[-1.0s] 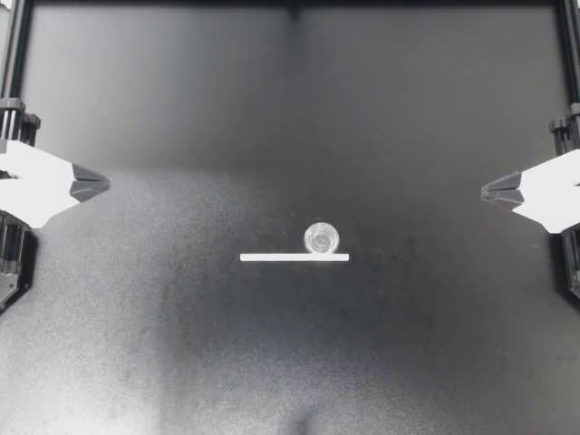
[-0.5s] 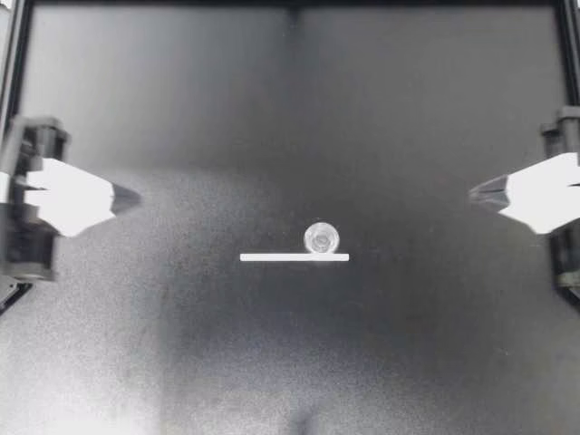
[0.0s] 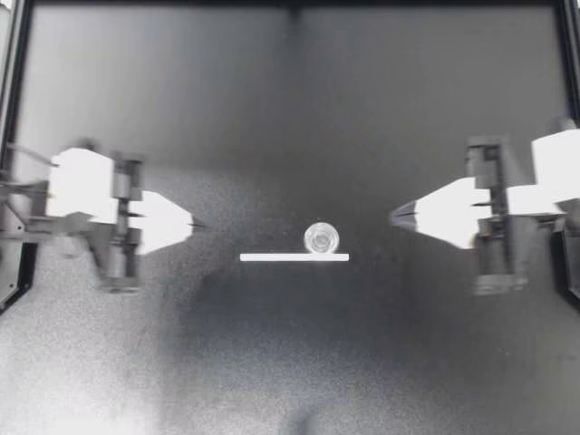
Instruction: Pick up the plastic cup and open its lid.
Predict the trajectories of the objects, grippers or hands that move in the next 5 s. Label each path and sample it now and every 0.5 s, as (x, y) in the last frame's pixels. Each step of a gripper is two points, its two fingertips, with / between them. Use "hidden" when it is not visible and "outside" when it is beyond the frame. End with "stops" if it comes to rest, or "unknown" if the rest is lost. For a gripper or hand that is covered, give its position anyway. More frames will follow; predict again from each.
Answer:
clear plastic cup with lid: (321, 238) (321, 238) (321, 238) (321, 238) (321, 238) (322, 239) (324, 241) (319, 245) (304, 235) (298, 220) (293, 210)
robot's left gripper: (195, 227)/(195, 227) (245, 227)/(245, 245) (276, 223)/(276, 269) (297, 213)/(298, 259) (305, 214)/(305, 259) (309, 216)/(309, 258) (314, 222)/(314, 263) (316, 230)/(316, 260) (301, 224)/(302, 250) (294, 211)/(294, 240) (289, 205)/(288, 235)
robot's right gripper: (408, 219)/(408, 219) (355, 236)/(355, 236) (339, 243)/(339, 243) (340, 228)/(340, 228) (339, 232)/(339, 232) (341, 237)/(341, 237) (345, 240)/(345, 240) (341, 240)/(341, 240) (358, 216)/(358, 216) (381, 244)/(377, 195) (345, 224)/(346, 197)

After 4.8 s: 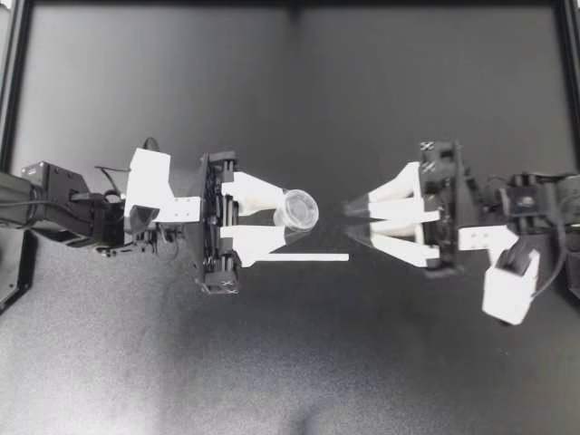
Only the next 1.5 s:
robot's right gripper: (361, 238)/(357, 204) (330, 229)/(334, 207) (319, 226)/(325, 202) (344, 206)/(360, 179)

